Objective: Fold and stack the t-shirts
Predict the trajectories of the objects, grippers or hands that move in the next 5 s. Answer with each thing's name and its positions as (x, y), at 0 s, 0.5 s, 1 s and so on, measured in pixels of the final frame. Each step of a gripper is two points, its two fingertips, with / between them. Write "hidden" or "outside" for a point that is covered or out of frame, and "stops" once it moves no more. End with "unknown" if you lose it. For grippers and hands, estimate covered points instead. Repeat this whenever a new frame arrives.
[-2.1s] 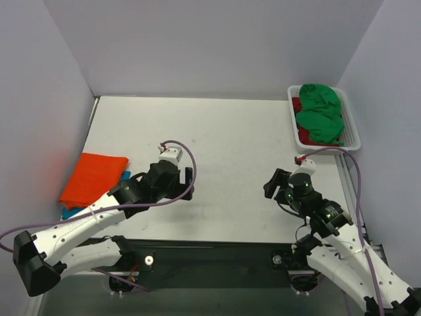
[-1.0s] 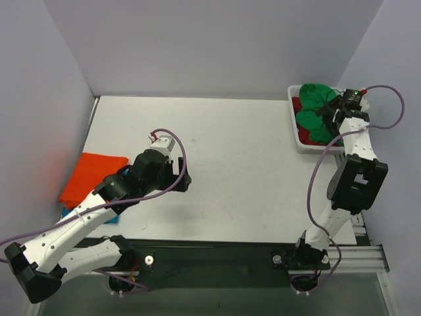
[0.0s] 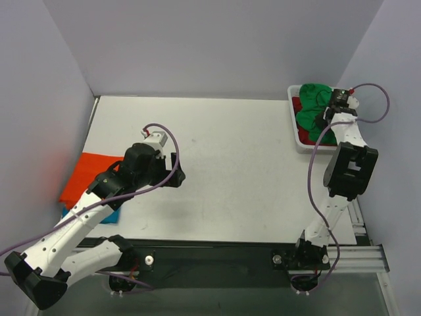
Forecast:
green t-shirt: (319, 115) (320, 114) (293, 122) (256, 148) (239, 182) (238, 181) (238, 181) (219, 172) (224, 168) (216, 153) (214, 158)
robot's left gripper: (162, 173)/(185, 175) (162, 172)/(184, 174) (161, 171)/(183, 172) (163, 175)/(184, 175) (178, 197)/(197, 196) (198, 183)/(215, 183) (211, 177)/(211, 177) (168, 149)/(168, 149) (152, 143)/(152, 143) (144, 115)/(144, 115) (148, 116)/(148, 116)
robot's right gripper: (317, 123)/(317, 123) (329, 88)/(330, 89) (297, 76)/(297, 76) (267, 93)/(268, 93) (248, 145)/(262, 149) (232, 214)/(242, 214) (228, 218)/(232, 218) (269, 190)/(269, 190) (294, 151)/(294, 151) (303, 124)/(303, 124) (290, 108)/(294, 110)

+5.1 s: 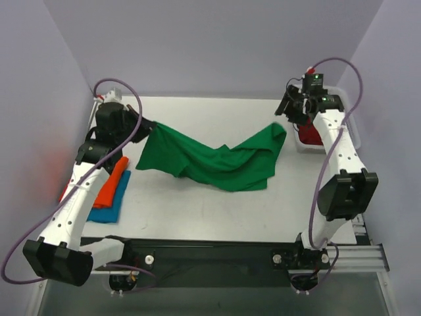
green t-shirt: (214, 161) (221, 165) (224, 165) (223, 165) (224, 169) (225, 171) (225, 171) (209, 164) (203, 169) (200, 142) (196, 106)
robot's left gripper: (154, 124)/(154, 124) (152, 145)/(152, 145) (152, 146)/(152, 146) (152, 146)/(152, 146) (153, 146)/(153, 146) (153, 147)/(153, 147) (153, 147)/(153, 147) (151, 139)/(151, 139) (118, 111)/(118, 111) (131, 78)/(131, 78) (105, 52)/(105, 52)
robot's right gripper: (277, 113)/(288, 118) (268, 176)/(277, 180) (259, 196)/(266, 199) (263, 193)/(263, 193) (264, 185)/(270, 188) (263, 210)/(270, 214) (258, 205)/(263, 209) (273, 172)/(273, 172) (310, 152)/(310, 152) (296, 112)/(296, 112) (300, 76)/(300, 76)

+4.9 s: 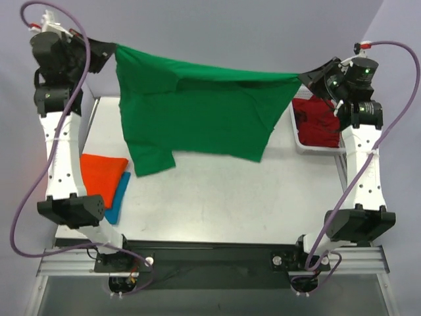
green t-shirt: (196, 110) (198, 120) (200, 149) (201, 149) (201, 149) (201, 150) (203, 151) (204, 156) (204, 159) (204, 152) (203, 146)
robot's left gripper: (113, 44)/(113, 44) (133, 139)/(133, 139) (143, 185)/(150, 174) (140, 202)/(149, 190) (137, 206)/(146, 195) (143, 203)/(150, 195) (149, 199)/(149, 199) (142, 202)/(142, 202) (141, 199)/(141, 199) (143, 169)/(143, 169) (140, 157)/(140, 157)
robot's right gripper: (301, 75)/(301, 75) (278, 144)/(279, 145) (272, 179)/(279, 186) (276, 185)/(281, 192) (275, 177)/(277, 181) (276, 178)/(277, 178) (280, 180)/(280, 180) (284, 183)/(284, 183) (285, 183)/(285, 183) (280, 160)/(280, 160) (278, 150)/(278, 150)

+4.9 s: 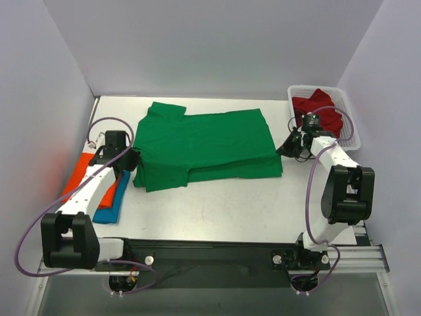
robot's left gripper: (140, 159)/(140, 159) (142, 153)/(142, 153) (138, 152)/(145, 140) (131, 180)/(137, 168) (136, 184)/(140, 177) (137, 177)/(137, 177) (135, 176)/(135, 176) stops
robot's right gripper: (278, 152)/(278, 152) (277, 146)/(277, 146) (274, 137)/(281, 143) (276, 164)/(280, 167) (277, 164)/(280, 166) (277, 168)/(280, 169) (276, 167)/(279, 169) (274, 167)/(275, 168) (275, 169)/(275, 169) (280, 164)/(280, 164) (278, 162)/(283, 165)

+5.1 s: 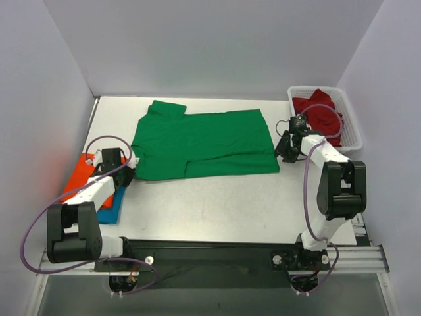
green t-shirt: (201, 143) (201, 143) (201, 143) (201, 143) (201, 142) (201, 142) (201, 142) (201, 143) (203, 152) (204, 165) (205, 169)
robot's left gripper: (134, 175)/(134, 175) (134, 175)/(134, 175) (134, 175)/(134, 175) (134, 175)/(134, 175) (134, 176)/(134, 176) (134, 176)/(134, 176) (134, 176)/(134, 176) (134, 177)/(134, 177) (130, 181)/(130, 181) (129, 203)/(129, 203) (124, 203)/(131, 193)
robot's right gripper: (276, 156)/(281, 159) (269, 154)/(274, 156) (268, 151)/(271, 152) (270, 151)/(271, 151) (271, 141)/(272, 142) (272, 149)/(281, 154) (273, 164)/(282, 170) (274, 165)/(275, 165) (280, 172)/(280, 172) (284, 196)/(285, 197) (259, 186)/(267, 189)

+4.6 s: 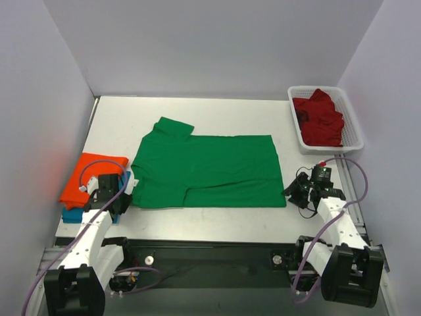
robot's left gripper: (128, 204)/(130, 201) (128, 204)/(134, 196) (137, 211)/(143, 205) (144, 205)/(144, 205) (147, 188)/(147, 188) (154, 160)/(154, 160) (162, 150)/(162, 150) (159, 146)/(160, 145) (156, 149)/(159, 145) (161, 163)/(164, 160) (171, 179)/(174, 176)
robot's right gripper: (282, 193)/(287, 198) (239, 184)/(246, 184) (190, 187)/(195, 186) (188, 190)/(193, 189) (193, 188)/(199, 187) (209, 181)/(215, 180) (214, 180)/(221, 179) (227, 176)/(234, 176) (227, 183)/(230, 182) (227, 183)/(229, 183) (225, 180)/(228, 180)

